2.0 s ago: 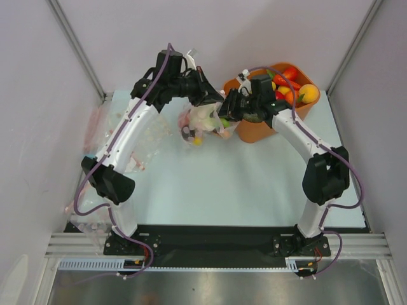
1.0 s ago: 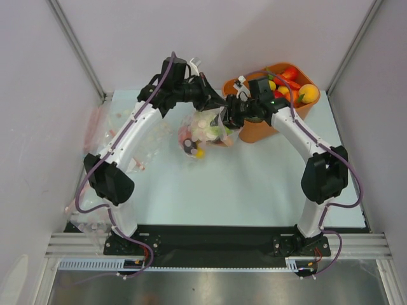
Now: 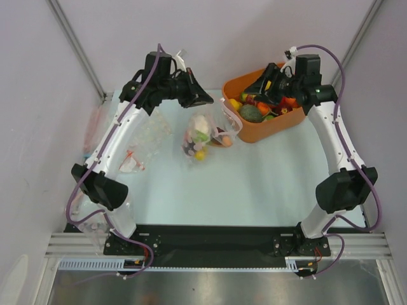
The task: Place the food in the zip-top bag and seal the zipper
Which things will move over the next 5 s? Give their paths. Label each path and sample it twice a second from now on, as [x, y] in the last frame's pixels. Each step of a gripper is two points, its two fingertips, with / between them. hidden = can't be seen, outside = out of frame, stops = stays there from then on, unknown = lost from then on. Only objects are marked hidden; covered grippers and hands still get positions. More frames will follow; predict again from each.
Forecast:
clear zip-top bag: [210, 130] [203, 126] [206, 131] [207, 133] [208, 133] [210, 133] [216, 136] [216, 138] [220, 136] [222, 140] [227, 144]
red apple: [273, 100] [273, 100] [273, 100] [273, 100] [261, 103] [231, 114] [222, 120] [218, 132] [220, 132] [223, 134] [228, 135]
small green vegetable: [210, 139] [206, 139] [207, 143] [208, 146] [208, 146] [209, 146] [215, 150] [215, 153] [218, 151] [220, 156] [226, 160]
robot's left gripper: [212, 100]/[212, 100] [190, 100]/[190, 100] [207, 109]/[207, 109] [209, 110]/[209, 110] [211, 109]/[211, 109] [212, 109]/[212, 109] [215, 113]/[215, 113] [214, 112]/[214, 112] [213, 110]/[213, 110] [219, 114]/[219, 114] [231, 121]/[235, 120]
robot's right gripper: [245, 91]/[255, 98] [256, 94]/[270, 100] [267, 91]/[287, 97] [270, 98]/[283, 102] [259, 94]/[274, 99] [229, 115]/[240, 113] [216, 121]/[228, 121] [219, 119]/[234, 119] [233, 116]/[247, 116] [232, 118]/[232, 118] [232, 119]/[232, 119]

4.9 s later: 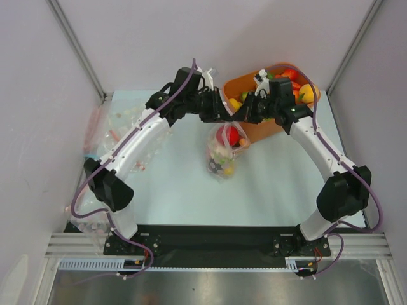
robot's left gripper: [231, 120]/[232, 120] [213, 117]/[229, 112] [207, 108]/[218, 110] [222, 101]/[225, 110] [222, 97]/[223, 108] [217, 101]/[217, 109] [227, 111]/[227, 112] [228, 114]/[228, 115] [229, 118]/[228, 118] [228, 119]/[228, 119] [229, 114]/[226, 118]
robot's right gripper: [231, 118]/[231, 118] [242, 117]/[242, 117] [240, 115]/[240, 115] [238, 114]/[238, 114] [235, 115]/[235, 115] [232, 115]/[232, 115] [227, 113]/[227, 112] [224, 107]/[231, 104] [224, 105]/[229, 103] [223, 110]/[226, 108] [224, 112]/[224, 112]

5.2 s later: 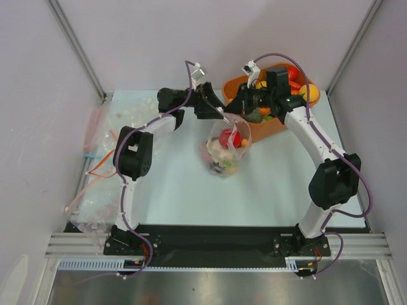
robot's left gripper: [228, 110]/[223, 116] [227, 104]/[224, 112] [228, 107]/[228, 107] [229, 108]/[229, 108] [229, 109]/[229, 109] [229, 107]/[229, 110] [229, 107]/[229, 109] [229, 107]/[229, 107] [229, 106]/[229, 106] [225, 101]/[225, 101] [221, 101]/[221, 101]
robot's right gripper: [225, 110]/[225, 110] [232, 104]/[232, 104] [230, 102]/[232, 102] [227, 99]/[233, 98] [227, 99]/[229, 98] [228, 98]/[228, 98] [227, 98]/[227, 98] [227, 98]/[227, 98] [233, 103]/[233, 103] [239, 109]/[239, 109] [244, 119]/[244, 119]

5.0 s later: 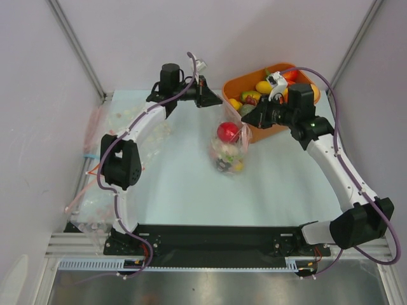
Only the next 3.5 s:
clear zip-top bag: [230, 137] [231, 135] [230, 134] [228, 125] stops
red apple: [228, 132] [227, 130] [225, 128] [225, 121] stops
small green vegetable: [231, 158] [234, 157] [232, 154] [227, 146] stops
robot's left gripper: [221, 101]/[221, 101] [218, 97]/[218, 97] [214, 95]/[214, 95] [211, 87]/[212, 87] [188, 74]/[206, 78] [167, 98]/[183, 90] [158, 140]/[170, 129] [159, 150]/[172, 142]
robot's right gripper: [244, 118]/[244, 118] [250, 130]/[250, 130] [256, 136]/[256, 136] [259, 128]/[260, 128] [258, 114]/[277, 118] [273, 102]/[292, 113] [277, 122]/[296, 134] [274, 131]/[292, 143]

